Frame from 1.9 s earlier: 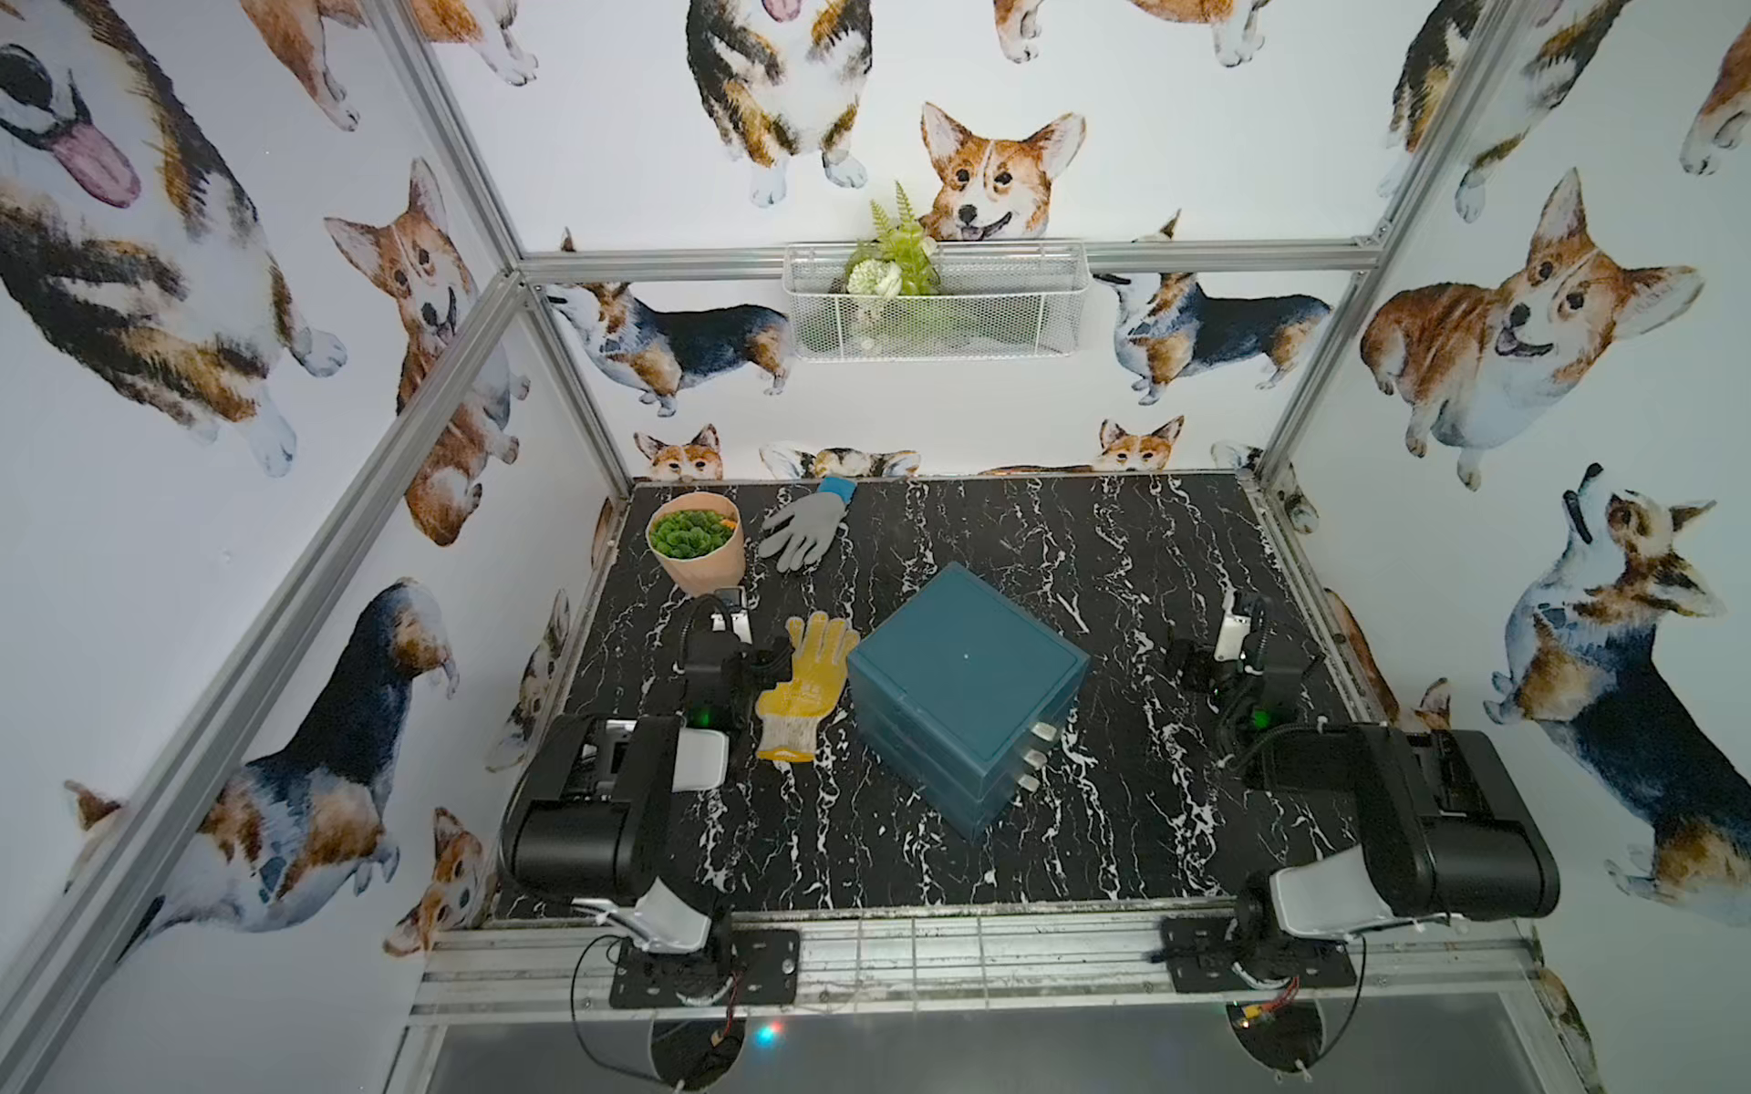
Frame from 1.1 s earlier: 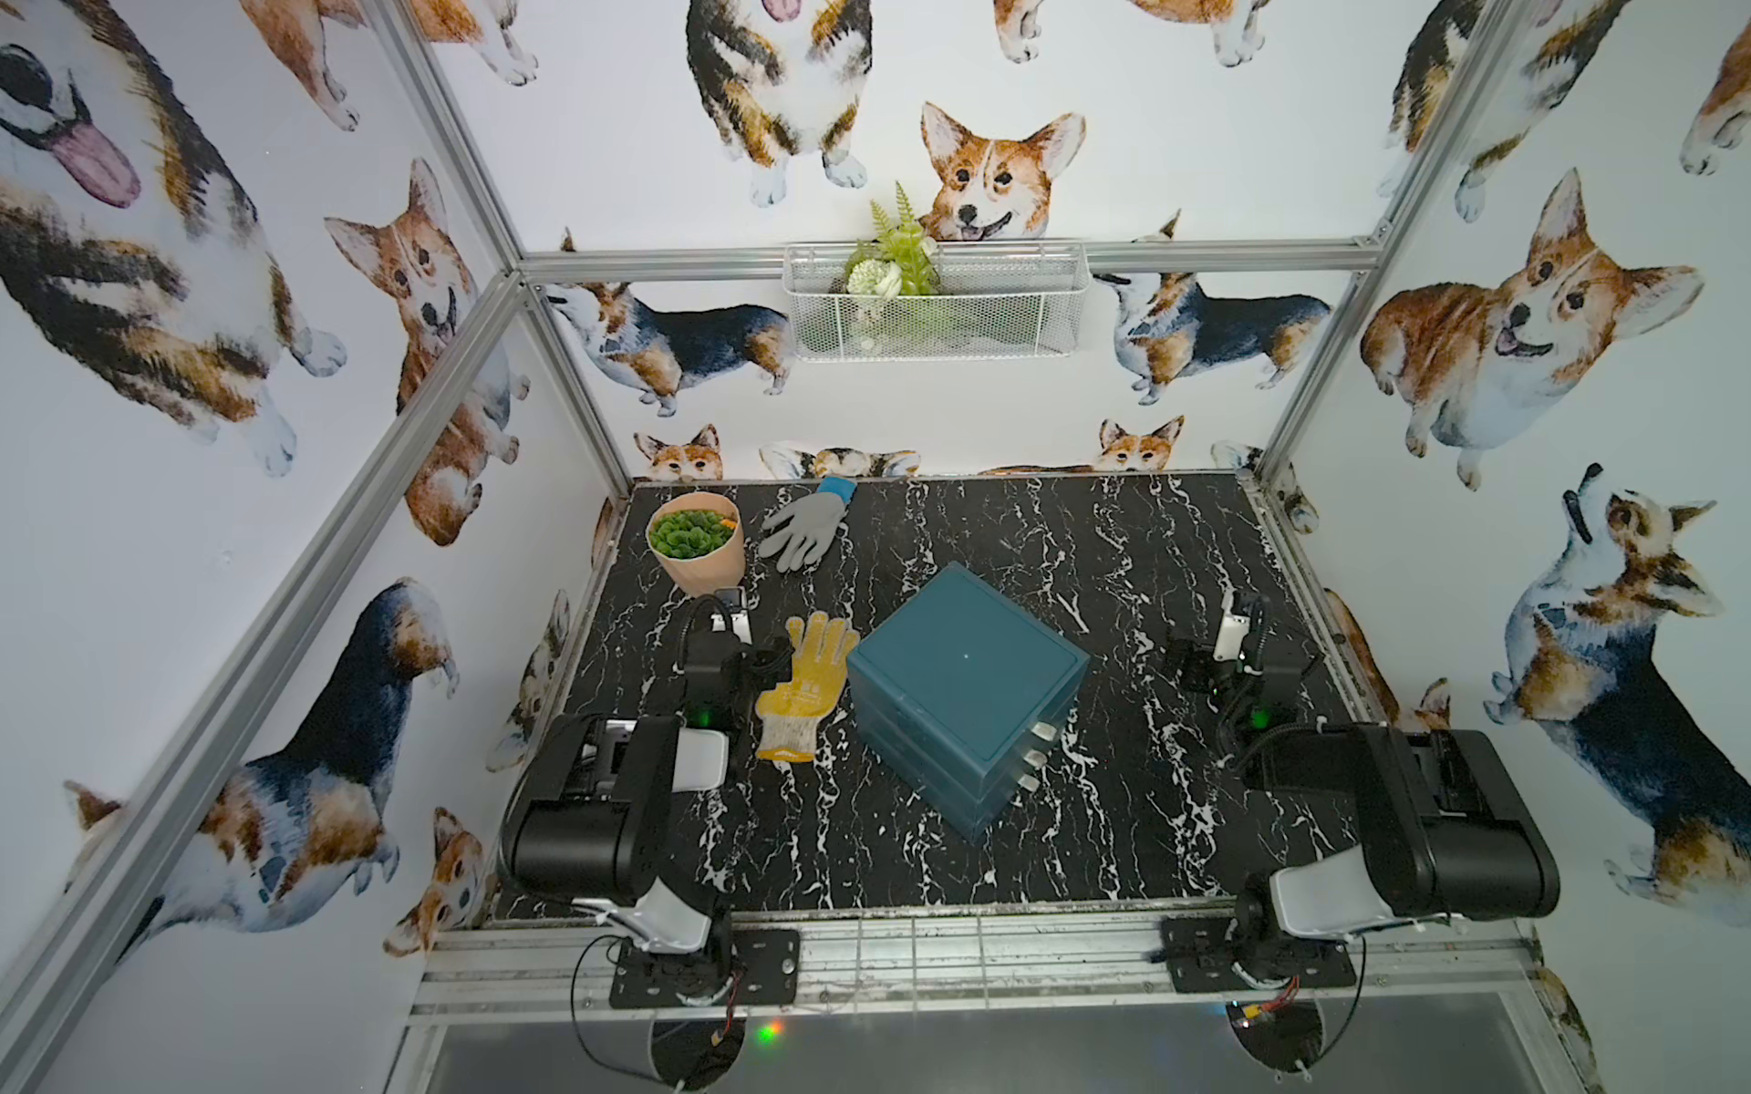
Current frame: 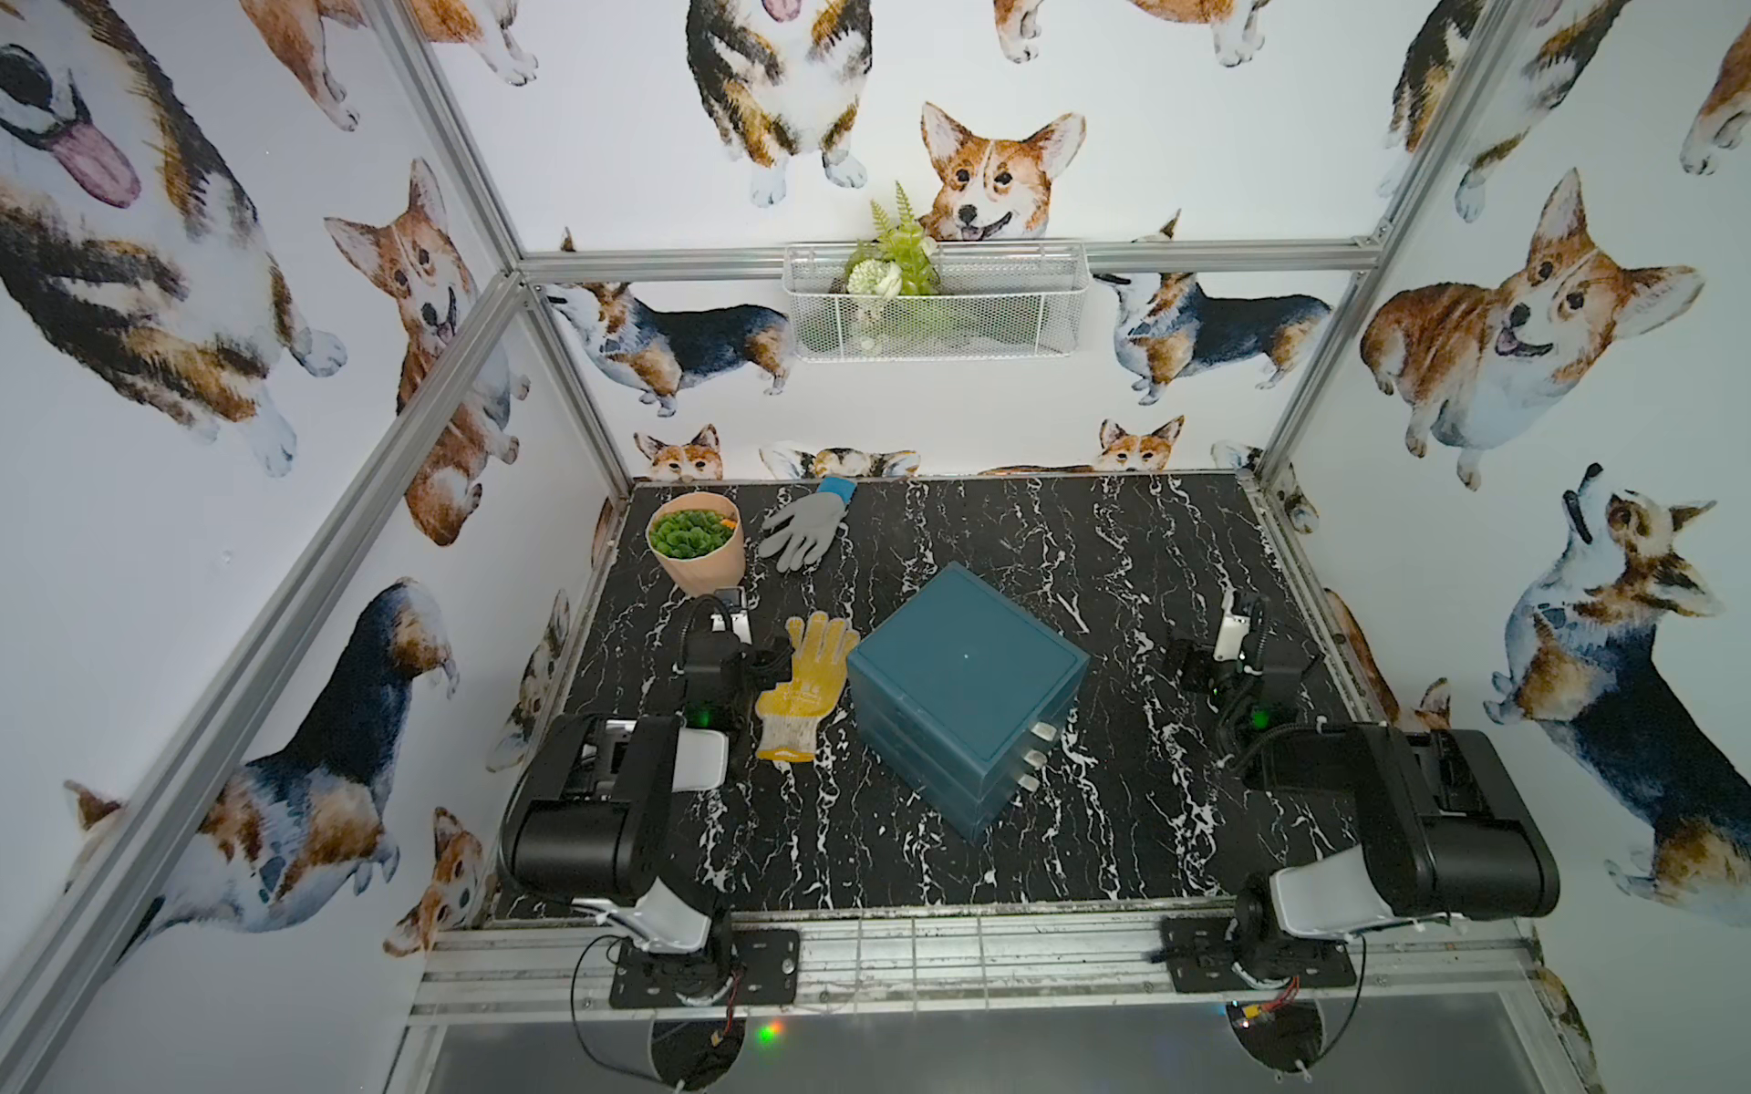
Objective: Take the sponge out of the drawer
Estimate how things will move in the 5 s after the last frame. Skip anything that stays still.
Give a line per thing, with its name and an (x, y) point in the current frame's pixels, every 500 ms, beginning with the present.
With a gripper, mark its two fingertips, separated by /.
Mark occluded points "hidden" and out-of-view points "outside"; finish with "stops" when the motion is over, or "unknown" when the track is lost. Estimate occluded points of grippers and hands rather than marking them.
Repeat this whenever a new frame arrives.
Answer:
teal drawer cabinet: (966, 695) (966, 695) (966, 695) (966, 695) (966, 695) (966, 695) (966, 695) (966, 695) (949, 682) (916, 650) (908, 643)
teal drawer: (968, 681) (968, 681) (968, 681) (968, 681) (968, 681) (968, 681) (968, 681) (968, 681) (951, 664) (920, 626) (914, 618)
robot's left gripper: (712, 629)/(777, 627) (712, 629)/(777, 627) (710, 628)/(776, 626) (701, 530)/(773, 525) (747, 574)/(795, 542) (841, 613)/(890, 583) (840, 573)/(903, 557) (859, 606)/(922, 609) (862, 618)/(922, 620) (837, 612)/(897, 607) (819, 603)/(881, 593)
robot's right gripper: (1172, 629)/(1236, 637) (1172, 629)/(1236, 637) (1174, 619)/(1238, 627) (1196, 543)/(1261, 563) (1149, 580)/(1182, 614) (1037, 615)/(1061, 638) (1061, 576)/(1099, 603) (1080, 688)/(1132, 715) (1007, 656)/(1058, 678) (943, 580)/(990, 595) (971, 581)/(1016, 596)

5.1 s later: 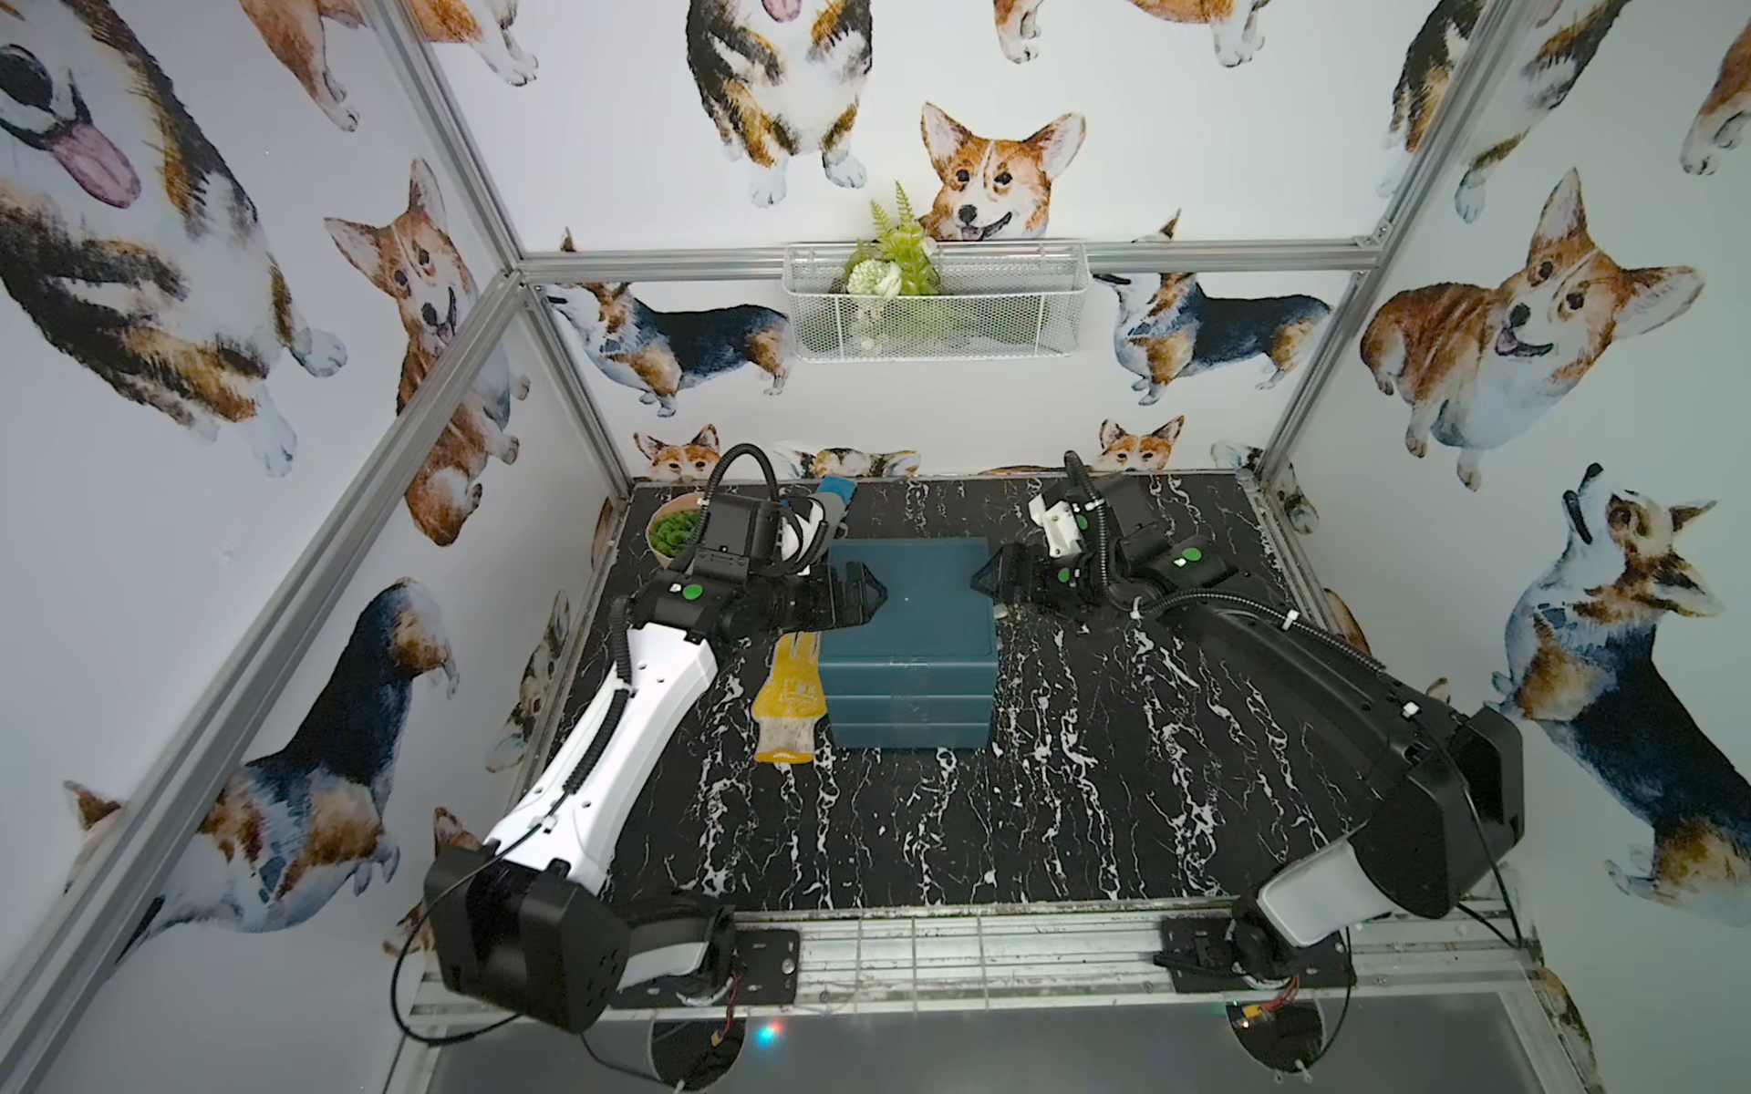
teal drawer: (914, 618) (914, 618) (914, 618) (914, 618) (927, 618) (990, 615) (1034, 618) (1048, 618) stops
robot's left gripper: (825, 603)/(885, 593) (818, 557)/(883, 553) (880, 585)/(954, 602) (875, 609)/(949, 625) (875, 613)/(949, 628) (877, 612)/(951, 627) (877, 610)/(951, 627) (878, 611)/(951, 628) (881, 609)/(954, 625) (884, 600)/(957, 618) (846, 605)/(924, 624)
robot's right gripper: (979, 583)/(1023, 599) (1024, 593)/(1048, 615) (1008, 597)/(1021, 615) (1000, 603)/(1006, 614) (1000, 609)/(1000, 610) (1075, 601)/(1075, 601) (1112, 606)/(1112, 607) (1125, 605)/(1126, 606) (1153, 548)/(1168, 558) (1054, 610)/(1074, 618) (1021, 618)/(1041, 626)

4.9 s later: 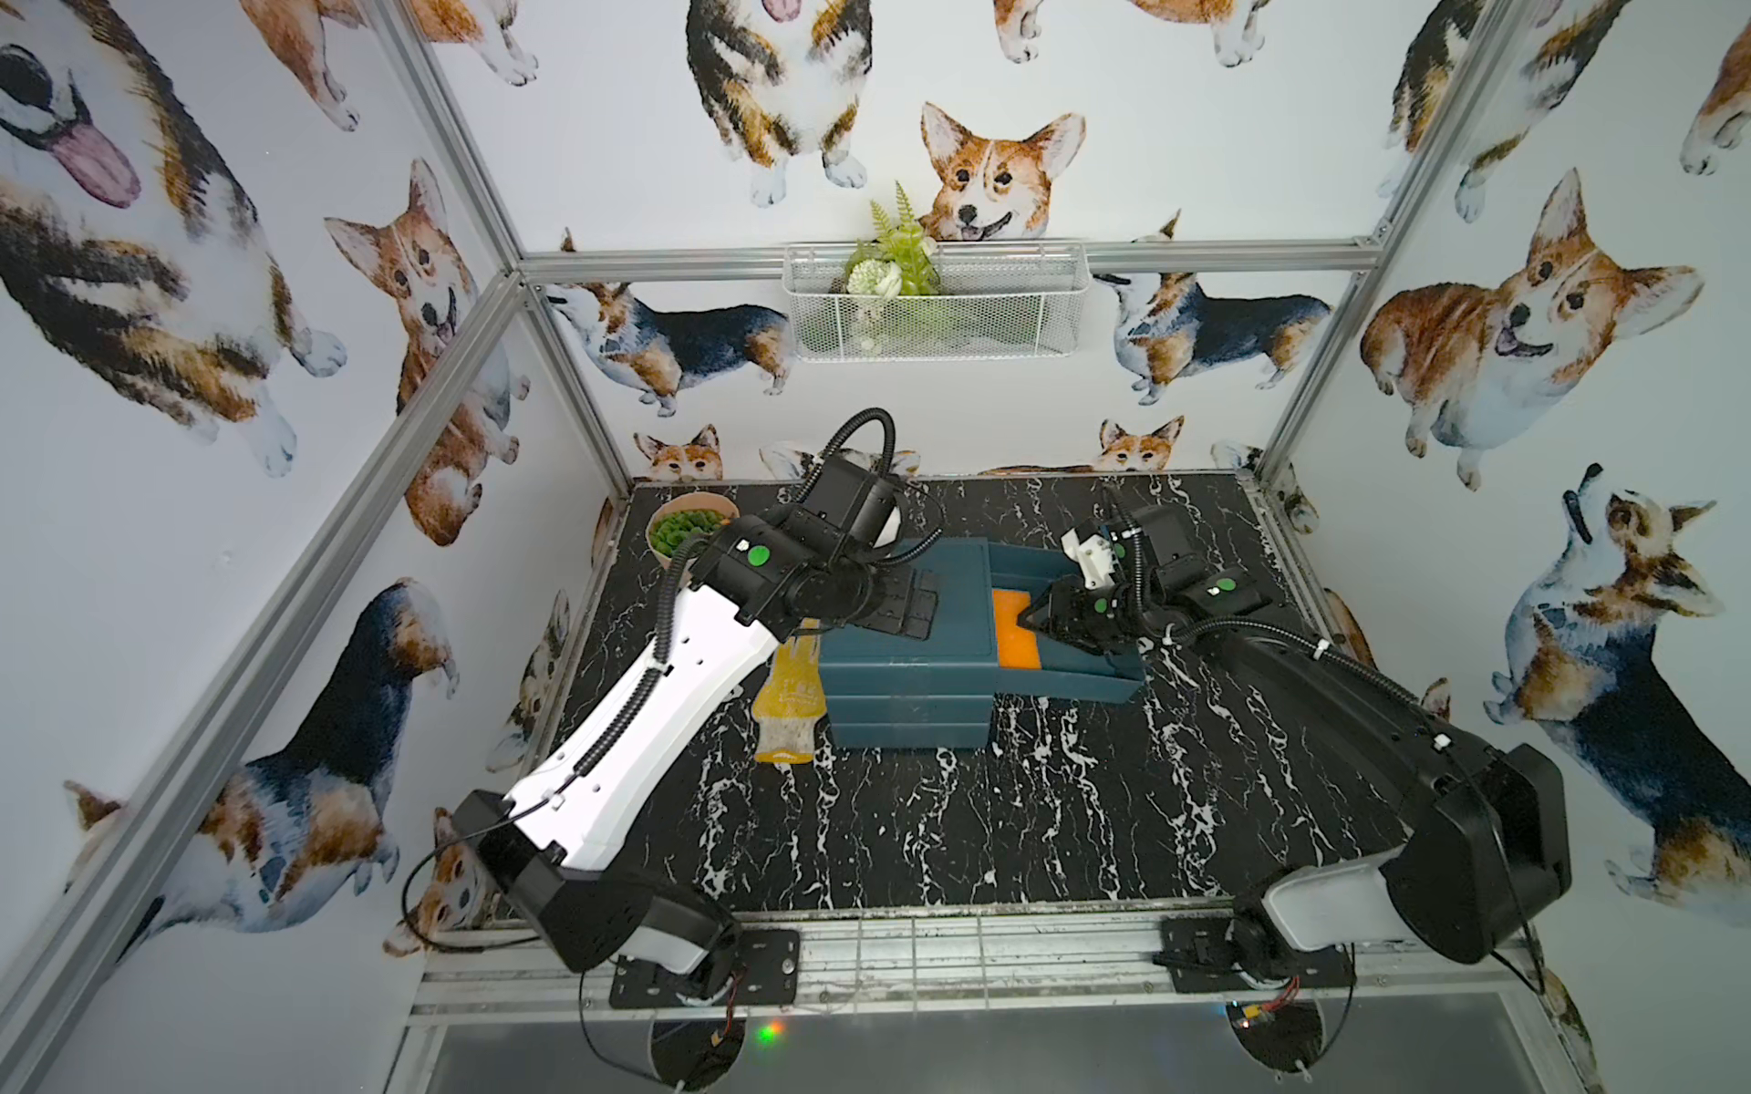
teal drawer cabinet: (908, 643) (908, 643) (908, 643) (908, 643) (908, 643) (906, 635) (906, 601) (917, 583) stops
teal drawer: (1059, 624) (1059, 624) (1059, 624) (1059, 624) (1059, 624) (1055, 617) (1049, 596) (1054, 565) (1060, 548) stops
orange sponge: (1012, 629) (1012, 629) (1015, 629) (1062, 608) (1104, 587) (1131, 578) (1146, 571) (1173, 584) (1167, 631) (1157, 640) (1167, 551)
yellow wavy sponge: hidden hidden hidden (1020, 635) (1020, 635) (1019, 626) (1016, 602) (1022, 570) (1027, 555) (1029, 552) hidden
robot's left gripper: (859, 590)/(935, 607) (828, 691)/(905, 725) (855, 713)/(932, 735) (882, 716)/(959, 733) (921, 712)/(998, 728) (921, 681)/(998, 694) (909, 642)/(982, 646) (957, 622)/(1026, 621) (958, 591)/(1028, 589) (944, 595)/(1017, 603) (1024, 567)/(1089, 568)
robot's right gripper: (1021, 620)/(1041, 629) (1018, 621)/(1037, 629) (1030, 626)/(1030, 626) (1067, 597)/(1068, 597) (1132, 574)/(1132, 574) (1156, 571)/(1156, 571) (1171, 561)/(1171, 561) (1195, 575)/(1195, 575) (1202, 616)/(1202, 616) (1173, 673)/(1173, 673) (1195, 552)/(1195, 552)

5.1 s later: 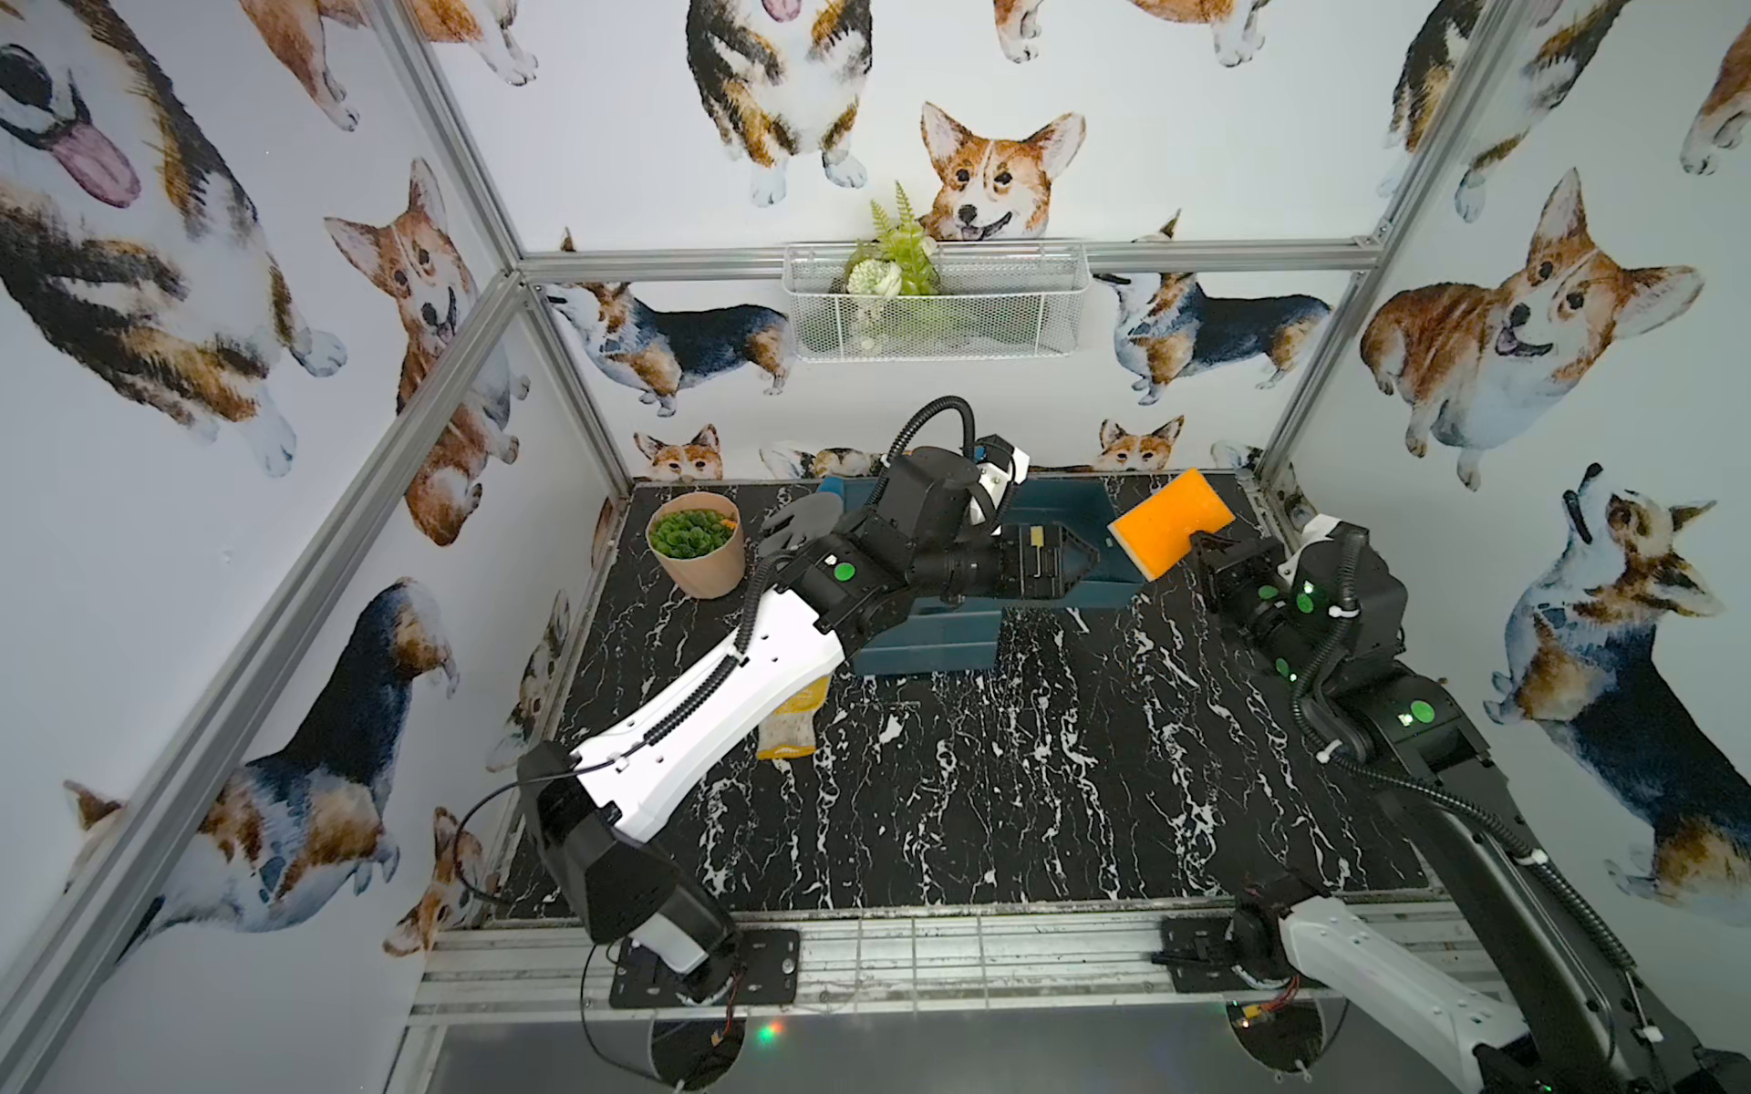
orange sponge: (1171, 525) (1162, 495) (1157, 495) (1157, 496) (1145, 516) (1118, 662) (1103, 711) stops
robot's left gripper: (1035, 560)/(1098, 559) (1083, 535)/(1140, 528) (1103, 519)/(1134, 515) (1130, 509)/(1130, 509) (1120, 529)/(1121, 529) (1102, 672)/(1104, 672) (1101, 713)/(1103, 714) (1095, 718)/(1097, 718) (1069, 707)/(1096, 711) (1060, 665)/(1119, 678) (963, 553)/(1035, 560)
robot's right gripper: (1195, 536)/(1195, 537) (1182, 513)/(1182, 513) (1177, 512)/(1177, 512) (1175, 512)/(1175, 513) (1258, 476)/(1264, 514) (1277, 517)/(1308, 559) (1265, 558)/(1302, 597) (1265, 564)/(1305, 603) (1263, 563)/(1303, 602) (1257, 563)/(1296, 601) (1204, 519)/(1238, 548)

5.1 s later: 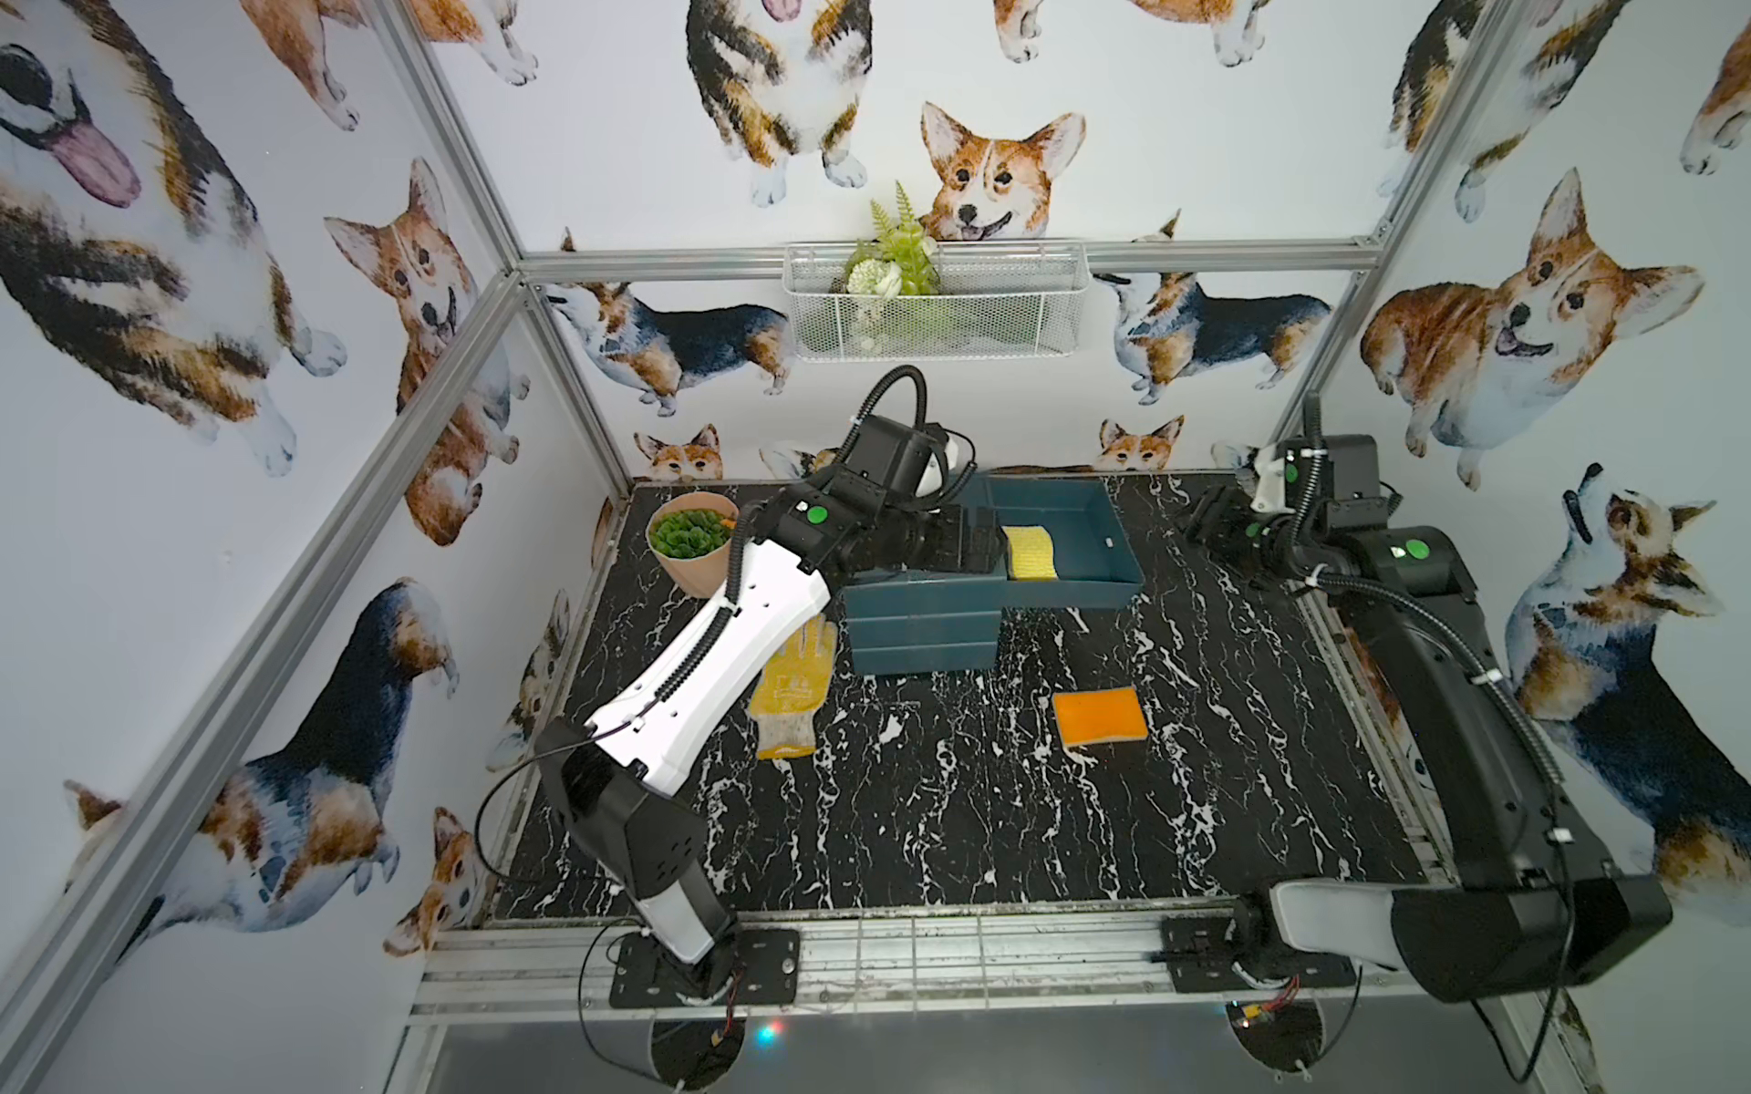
teal drawer: (1061, 544) (1061, 544) (1061, 547) (1061, 556) (1062, 580) stops
yellow wavy sponge: (1029, 552) (1029, 552) (1029, 554) (1033, 554) (1059, 546) (1100, 525) (1045, 583) (1035, 594) (1020, 597) (999, 614) (1003, 682)
robot's left gripper: (936, 542)/(1006, 544) (901, 515)/(965, 513) (910, 504)/(969, 504) (915, 503)/(972, 503) (912, 505)/(970, 505) (918, 502)/(974, 505) (979, 533)/(1018, 553) (992, 560)/(1009, 570) (990, 571)/(992, 572) (971, 592)/(972, 593) (972, 672)/(974, 672)
robot's right gripper: (1170, 517)/(1205, 543) (1066, 521)/(1097, 533) (1044, 539)/(1073, 548) (1047, 556)/(1049, 557) (1065, 526)/(1065, 526) (1116, 507)/(1117, 507) (1052, 551)/(1052, 551) (1031, 567)/(1032, 567) (1022, 552)/(1034, 546) (1104, 509)/(1147, 509) (1132, 566)/(1176, 573)

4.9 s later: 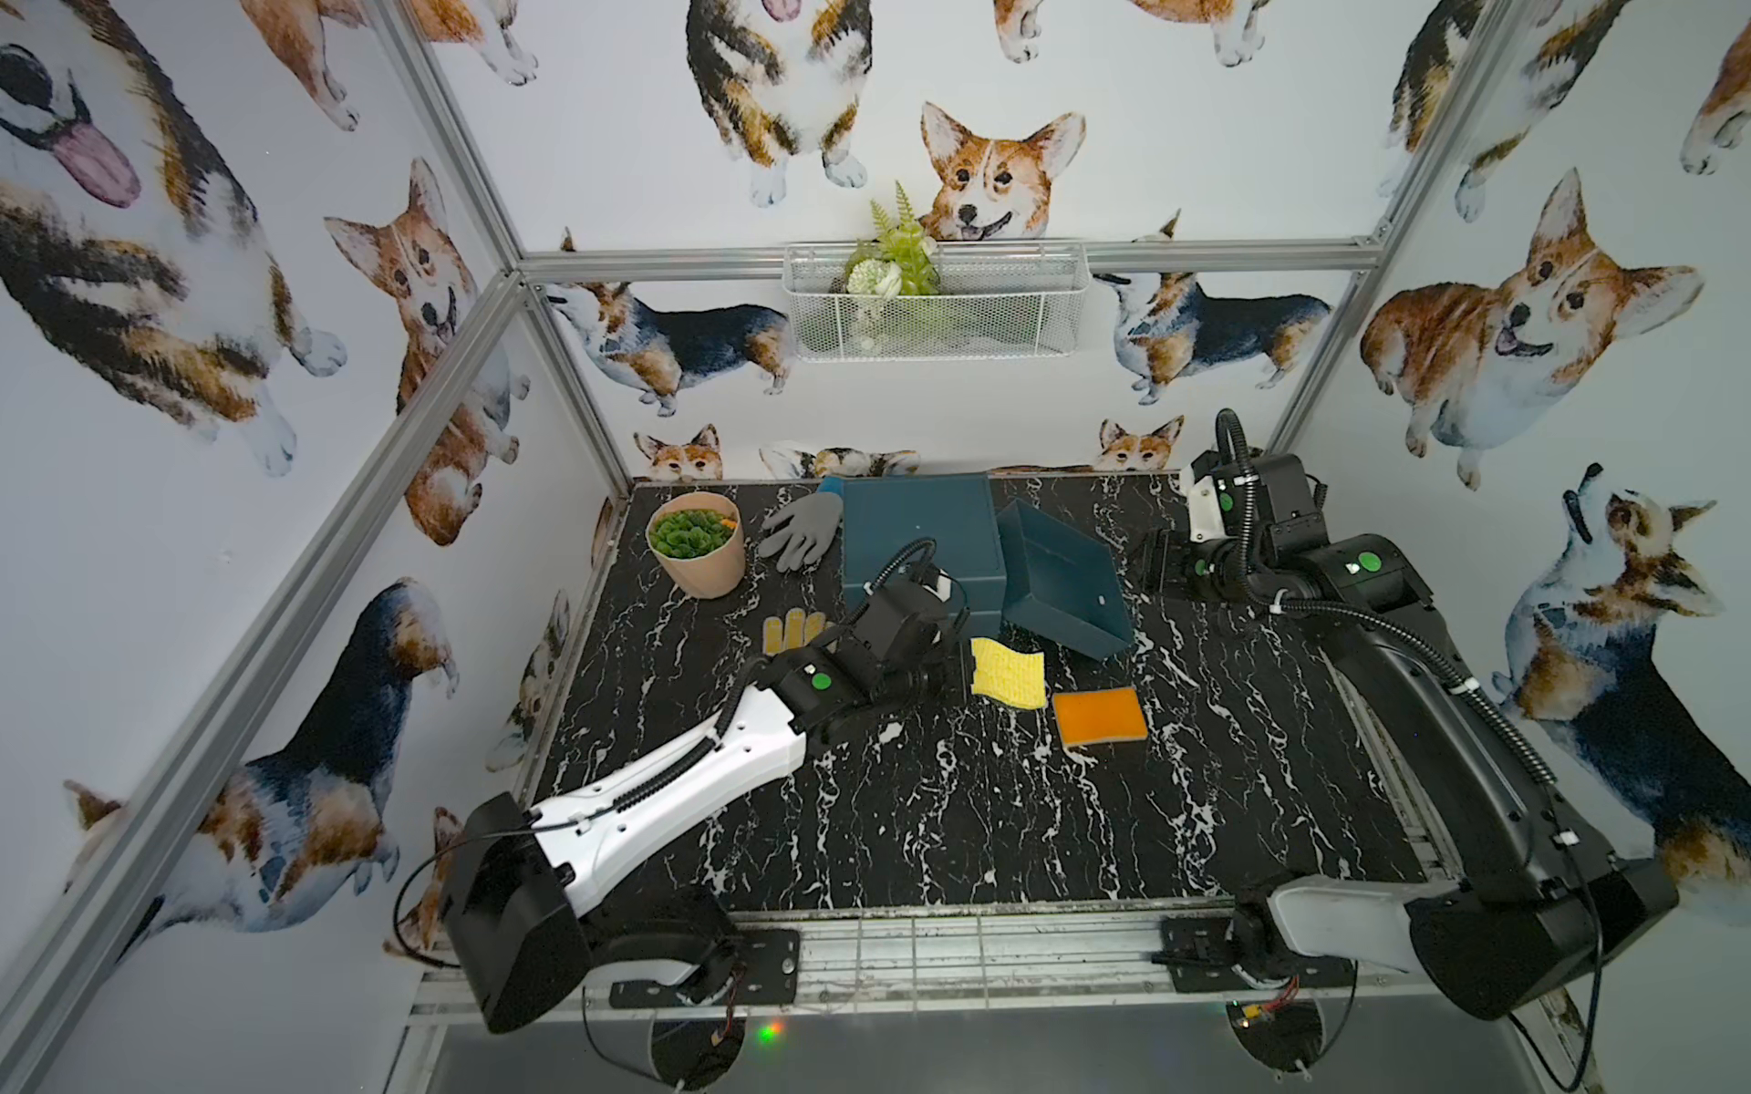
teal drawer: (1064, 580) (1064, 580) (1064, 580) (1064, 580) (1064, 580) (1064, 580) (1064, 580) (1064, 572) (1075, 525) (1067, 535) (1059, 544)
yellow wavy sponge: (1001, 673) (1010, 717) (1007, 728) stops
robot's left gripper: (971, 663)/(972, 663) (984, 707)/(986, 707) (968, 722)/(983, 720) (950, 712)/(985, 710) (918, 569)/(995, 579) (853, 544)/(922, 542) (837, 539)/(901, 531) (845, 543)/(904, 533) (827, 521)/(887, 510) (843, 531)/(897, 521) (851, 534)/(903, 523)
robot's right gripper: (1131, 561)/(1174, 568) (1143, 569)/(1186, 576) (1147, 568)/(1191, 575) (1149, 568)/(1193, 575) (1134, 580)/(1178, 591) (1122, 599)/(1148, 611) (1112, 620)/(1136, 631) (1116, 619)/(1117, 619) (1133, 573)/(1133, 573) (1144, 576)/(1144, 576) (1126, 578)/(1127, 578)

